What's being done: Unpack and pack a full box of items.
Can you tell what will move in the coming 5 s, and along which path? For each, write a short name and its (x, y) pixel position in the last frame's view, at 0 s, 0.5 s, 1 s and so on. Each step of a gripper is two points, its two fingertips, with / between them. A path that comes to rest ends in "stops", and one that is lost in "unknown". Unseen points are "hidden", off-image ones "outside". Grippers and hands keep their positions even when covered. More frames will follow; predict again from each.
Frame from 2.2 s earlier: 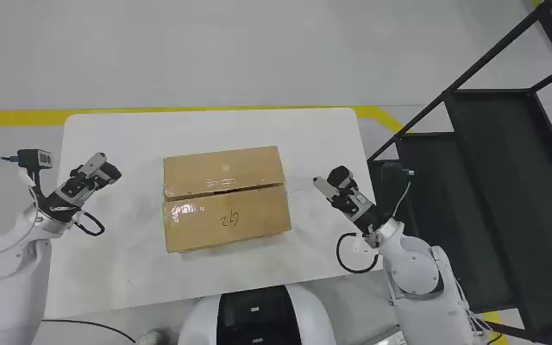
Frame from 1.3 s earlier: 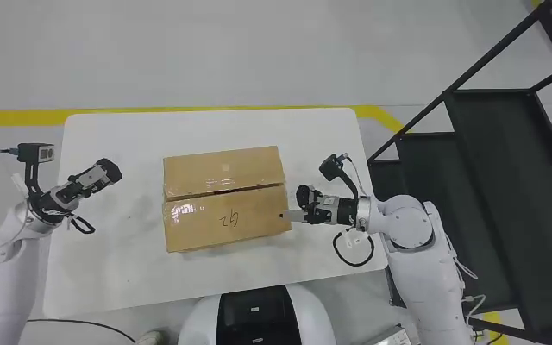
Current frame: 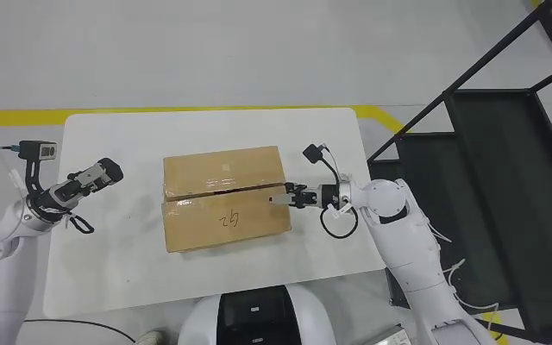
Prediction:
robot's left gripper: (122, 164)/(101, 169) (122, 164)/(101, 169) (122, 164)/(101, 169) (122, 164)/(101, 169) (122, 164)/(101, 169) (122, 164)/(101, 169) (122, 164)/(101, 169) (154, 188)/(134, 195) (180, 200)/(169, 209) (186, 215)/(177, 219) (173, 204)/(150, 195)
robot's right gripper: (271, 199)/(283, 193) (284, 207)/(286, 199) (289, 241)/(284, 222) (278, 283)/(278, 255) (271, 276)/(280, 253) (259, 282)/(274, 258) (271, 295)/(276, 258) (312, 261)/(298, 231) (326, 251)/(306, 225) stops

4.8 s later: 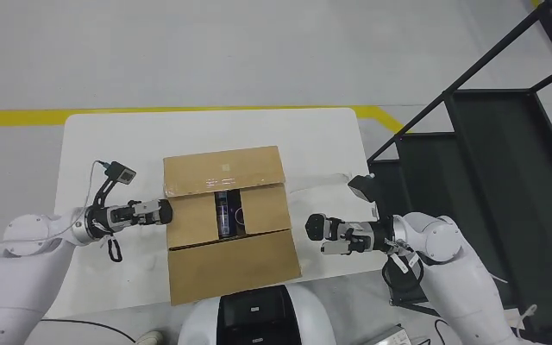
robot's left gripper: (176, 209)/(158, 205) (175, 196)/(147, 185) (169, 176)/(123, 159) (178, 154)/(135, 132) (183, 130)/(147, 102) (182, 116)/(160, 85) (183, 118)/(185, 94) (179, 130)/(193, 110) (160, 110)/(165, 90) (144, 123)/(136, 113) (143, 166)/(128, 170)
robot's right gripper: (326, 251)/(306, 225) (326, 251)/(306, 225) (326, 251)/(306, 225) (326, 251)/(306, 225) (326, 251)/(306, 225) (326, 251)/(306, 225) (326, 251)/(306, 225) (326, 251)/(306, 225) (326, 251)/(306, 225) (299, 245)/(290, 222) (230, 224)/(247, 218)

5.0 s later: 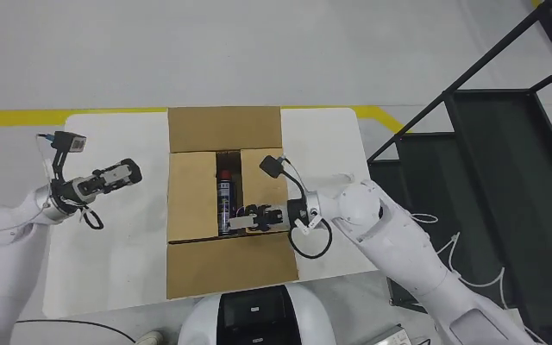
robot's left gripper: (143, 166)/(128, 170) (152, 193)/(138, 199) (150, 189)/(138, 194) (129, 179)/(120, 177) (123, 176)/(114, 174) (113, 172)/(101, 171) (112, 171)/(96, 173) (117, 163)/(94, 169) (123, 164)/(104, 157) (131, 171)/(119, 161) (139, 178)/(133, 165)
robot's right gripper: (230, 224)/(247, 218) (222, 220)/(240, 217) (215, 219)/(232, 218) (188, 212)/(220, 218) (186, 220)/(219, 225) (169, 227)/(199, 221) (133, 237)/(166, 223) (119, 245)/(153, 230) (117, 258)/(153, 239) (115, 253)/(150, 234) (131, 230)/(161, 214)

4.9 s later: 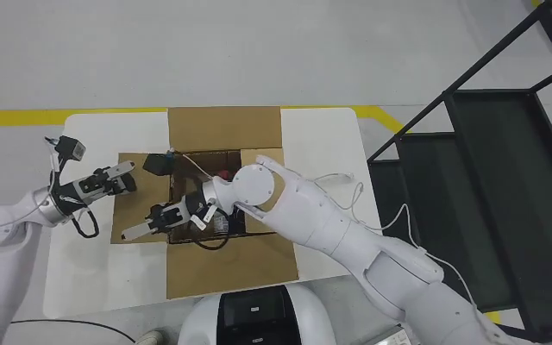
robot's left gripper: (138, 177)/(131, 165) (150, 184)/(148, 167) (166, 191)/(171, 176) (156, 177)/(157, 167) (177, 179)/(184, 183) (223, 174)/(241, 178) (226, 170)/(245, 170) (238, 168)/(258, 161) (250, 168)/(268, 158) (260, 167)/(271, 159) (273, 167)/(280, 162)
robot's right gripper: (123, 237)/(155, 219) (163, 216)/(185, 205) (181, 221)/(200, 208) (175, 230)/(197, 215) (212, 219)/(227, 211) (267, 210)/(270, 213) (270, 209)/(272, 213) (261, 220)/(265, 222) (259, 227)/(264, 227) (251, 236)/(258, 232) (239, 254)/(251, 242)

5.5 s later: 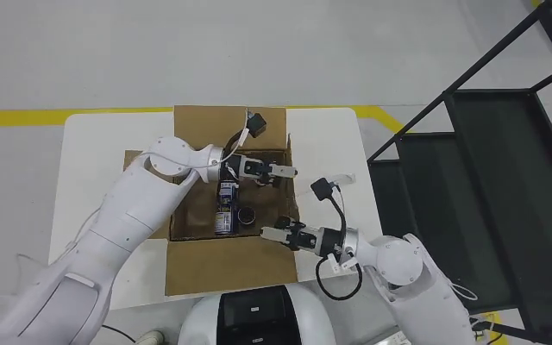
robot's left gripper: (286, 177)/(295, 173) (255, 166)/(261, 167) (205, 171)/(206, 171) (177, 183)/(162, 177) (180, 184)/(166, 180) (180, 184)/(162, 183) stops
robot's right gripper: (262, 232)/(276, 227) (288, 204)/(299, 211) (298, 189)/(309, 206) (291, 186)/(314, 207) (275, 181)/(303, 194) (225, 199)/(270, 194) (210, 202)/(258, 195) stops

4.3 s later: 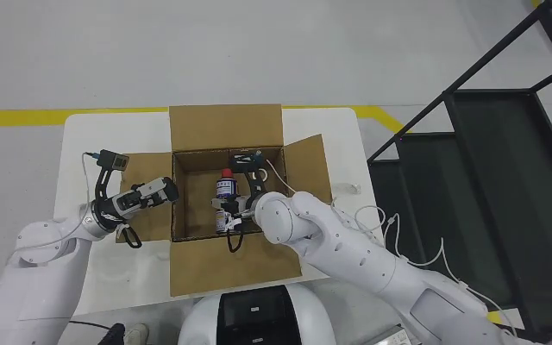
spray can with red cap: (227, 201) (227, 201) (227, 201) (227, 201) (227, 201) (227, 201) (226, 201) (220, 202) (217, 200) (224, 186) (229, 184)
robot's left gripper: (180, 184)/(162, 183) (180, 184)/(162, 183) (180, 184)/(162, 183) (180, 184)/(162, 183) (142, 171)/(111, 167) (115, 169)/(72, 164) stops
robot's right gripper: (210, 202)/(258, 195) (210, 202)/(258, 195) (200, 196)/(248, 187) (195, 197)/(241, 188) (192, 199)/(237, 191) (196, 199)/(241, 194) (199, 203)/(244, 198) (209, 203)/(237, 201) (203, 201)/(226, 199) (211, 184)/(237, 179) (216, 186)/(241, 179)

